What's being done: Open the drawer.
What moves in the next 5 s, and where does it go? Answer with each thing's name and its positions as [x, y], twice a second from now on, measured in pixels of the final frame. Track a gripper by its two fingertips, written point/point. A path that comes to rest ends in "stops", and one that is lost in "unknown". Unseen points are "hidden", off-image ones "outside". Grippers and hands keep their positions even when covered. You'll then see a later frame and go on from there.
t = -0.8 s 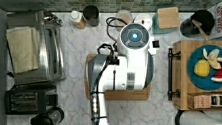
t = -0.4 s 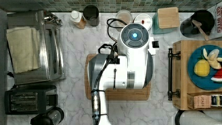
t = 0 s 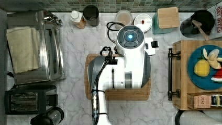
wooden drawer with black handle: [195, 74] [195, 74] [195, 74] [195, 74] [195, 74] [195, 74] [195, 74] [195, 74] [195, 74] [190, 74] [171, 74]
gripper: [138, 64]/[123, 54] [143, 56]/[126, 53] [160, 55]/[143, 54] [181, 64]/[163, 63] [185, 72]/[168, 69] [180, 75]/[164, 73] [174, 74]/[159, 74] [174, 74]/[160, 74] [173, 73]/[159, 72] [169, 73]/[155, 69] [145, 71]/[132, 67]

